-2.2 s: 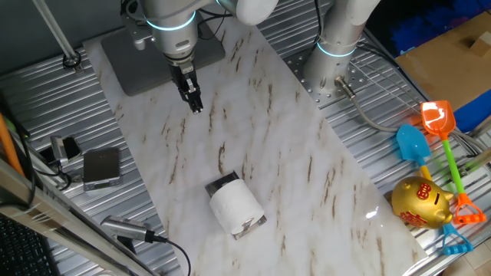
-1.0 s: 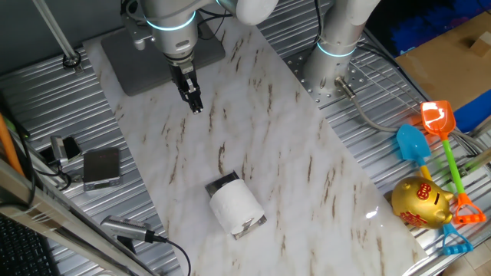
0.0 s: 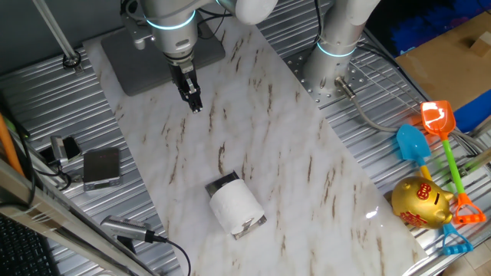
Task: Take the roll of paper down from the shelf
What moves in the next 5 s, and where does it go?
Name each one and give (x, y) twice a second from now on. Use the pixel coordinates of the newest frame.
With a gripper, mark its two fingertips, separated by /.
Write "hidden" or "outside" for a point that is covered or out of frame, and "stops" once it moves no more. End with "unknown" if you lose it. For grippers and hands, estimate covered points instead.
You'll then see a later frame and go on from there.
gripper: (196, 111)/(182, 87) (193, 107)/(186, 95) (190, 102)/(190, 101) (190, 101)/(190, 101) (191, 101)/(191, 101) (192, 101)/(192, 101) (192, 106)/(192, 106) (190, 111)/(190, 111) (184, 119)/(184, 119) stops

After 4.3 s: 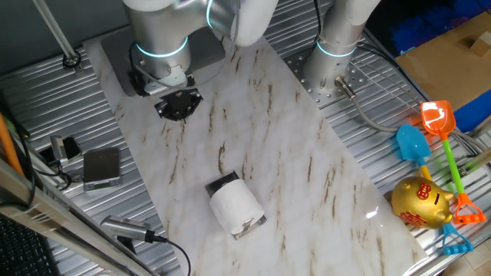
gripper: (184, 121)/(184, 121) (184, 121)/(184, 121) (184, 121)/(184, 121) (184, 122)/(184, 122) (184, 122)/(184, 122) (189, 138)/(189, 138) (197, 152)/(197, 152) (200, 161)/(200, 161) (200, 160)/(200, 160) (200, 160)/(200, 160) (205, 174)/(205, 174)

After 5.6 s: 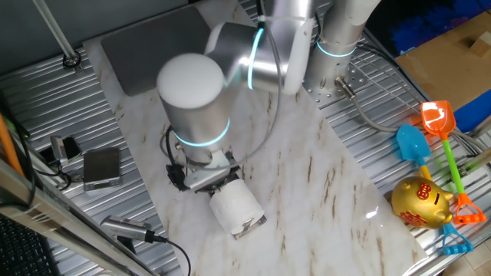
gripper: (220, 190)/(220, 190) (228, 192)/(220, 196) (240, 186)/(211, 201) (243, 184)/(209, 202) (242, 182)/(210, 202) (248, 185)/(214, 203) (249, 188)/(215, 204) (250, 190)/(217, 207) (252, 192)/(219, 208) stops

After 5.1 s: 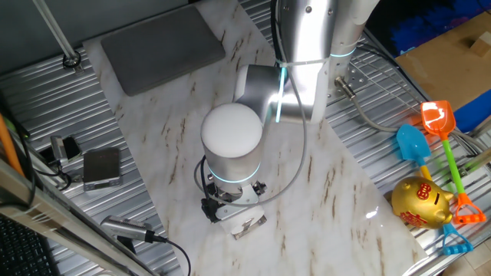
white toilet paper roll: (236, 206) (236, 206) (236, 207) (236, 207) (236, 206) (235, 204) (233, 201) (232, 196) (230, 190) stops
gripper: (254, 195)/(222, 211) (255, 197)/(223, 213) (252, 200)/(225, 213) (249, 201)/(227, 211) (248, 199)/(227, 209) (248, 198)/(226, 208) (246, 194)/(225, 204) (244, 187)/(223, 198) (242, 182)/(221, 193) (242, 179)/(221, 190) (242, 179)/(221, 189)

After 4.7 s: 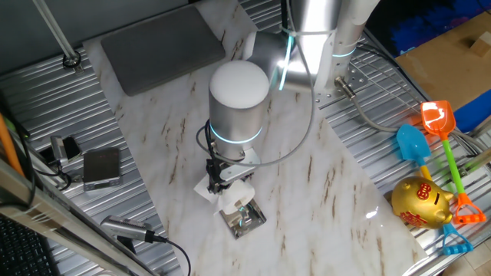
white toilet paper roll: (229, 188) (229, 188) (229, 188) (229, 187) (225, 179) (221, 168) (218, 161) (217, 159) (217, 159) (217, 159) (216, 156)
gripper: (241, 180)/(221, 190) (242, 180)/(221, 190) (242, 180)/(220, 188) (240, 178)/(219, 188) (235, 169)/(215, 178) (229, 155)/(209, 165) (227, 148)/(207, 158) (227, 147)/(207, 156) (227, 148)/(207, 155) (227, 149)/(206, 155) (224, 142)/(203, 150)

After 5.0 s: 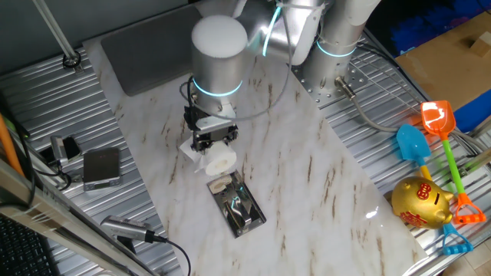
white toilet paper roll: (216, 156) (206, 145) (199, 140) (197, 137) (195, 136) (195, 137) (197, 137) (197, 137) (196, 136) (193, 135) (192, 134)
gripper: (224, 142)/(203, 150) (215, 132)/(194, 141) (208, 127)/(188, 136) (204, 124)/(185, 133) (203, 125)/(184, 134) (203, 125)/(184, 134) (205, 125)/(185, 134) (205, 126)/(185, 135) (204, 125)/(184, 133) (202, 123)/(182, 131) (199, 123)/(180, 131)

